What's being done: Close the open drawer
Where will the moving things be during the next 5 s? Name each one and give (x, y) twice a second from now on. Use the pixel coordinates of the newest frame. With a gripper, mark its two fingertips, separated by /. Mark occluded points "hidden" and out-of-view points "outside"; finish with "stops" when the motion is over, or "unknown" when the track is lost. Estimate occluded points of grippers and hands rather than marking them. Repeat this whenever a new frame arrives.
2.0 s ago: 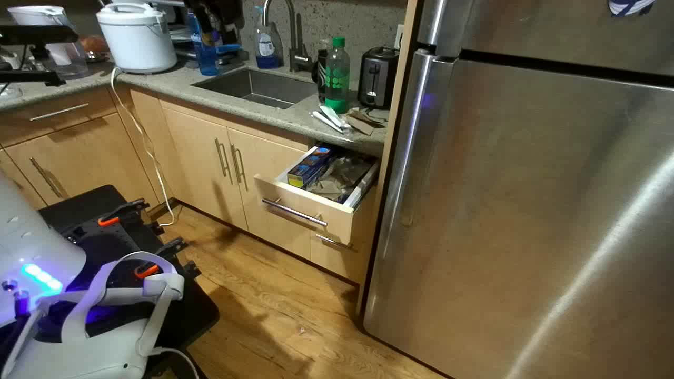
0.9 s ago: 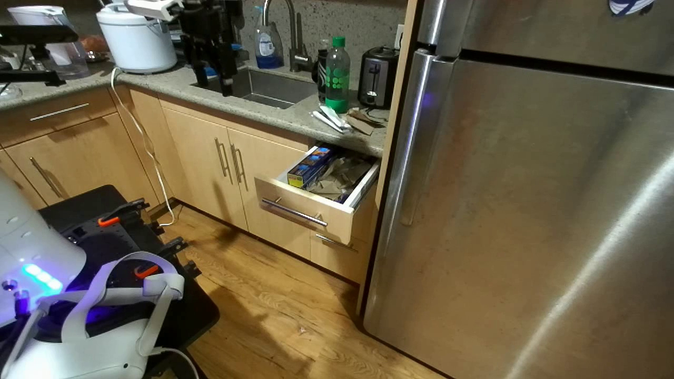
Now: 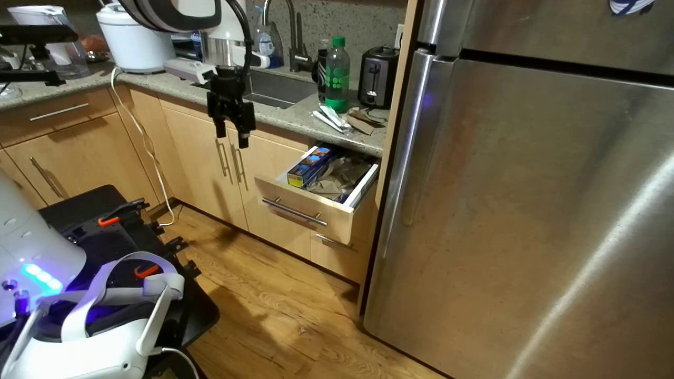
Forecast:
gripper: (245, 147)/(223, 137) (253, 173)/(233, 161) (264, 185)/(245, 174) (267, 189)/(258, 183) (267, 188)/(267, 188) (269, 193)/(269, 192) (275, 192)/(275, 192) (279, 191)/(279, 190) (284, 182)/(284, 182) (288, 172)/(287, 172) (280, 172)/(280, 172)

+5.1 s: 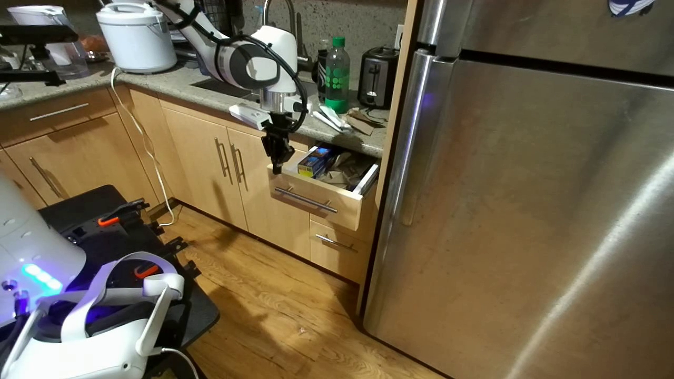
wooden drawer with metal handle: (324, 184) (324, 184) (324, 184) (325, 183) (329, 179) (332, 176) stops
gripper: (278, 173)/(278, 173) (274, 178)/(274, 178) (281, 182)/(281, 182) (288, 181)/(288, 181) (296, 170)/(296, 170) (310, 148)/(310, 148) (305, 142)/(305, 142) (301, 142)/(300, 141) (297, 156)/(297, 156) (297, 170)/(297, 170) (307, 171)/(306, 171)

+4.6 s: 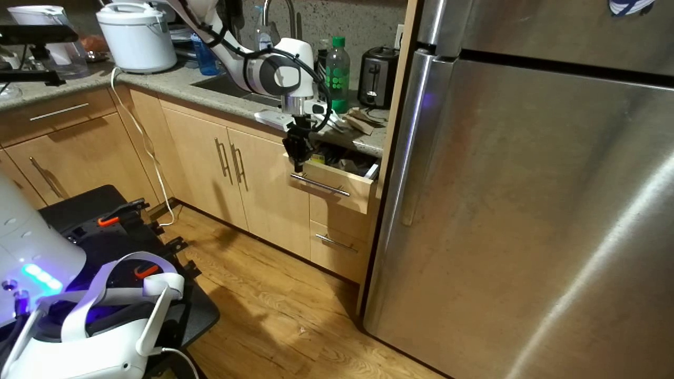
gripper: (299, 171)/(299, 171) (309, 171)/(308, 170) (315, 168)/(315, 168) (321, 166)/(320, 165) (324, 161)/(324, 161) (325, 157)/(325, 157) (326, 157)/(325, 157) (326, 157)/(325, 157) (327, 154)/(326, 154) (317, 153)/(316, 153) (308, 155)/(297, 152)

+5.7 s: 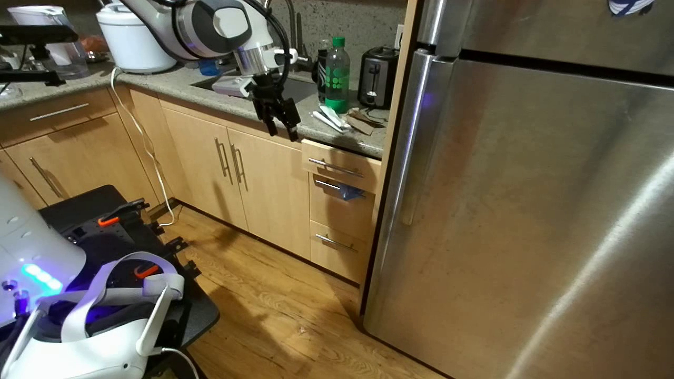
gripper: (295, 139)/(275, 134) (295, 139)/(275, 135) (305, 145)/(287, 142) (313, 154)/(306, 153) (324, 159)/(324, 158) (331, 165)/(331, 165) (337, 164)/(336, 164) (339, 163)/(339, 163) (344, 160)/(344, 160) stops

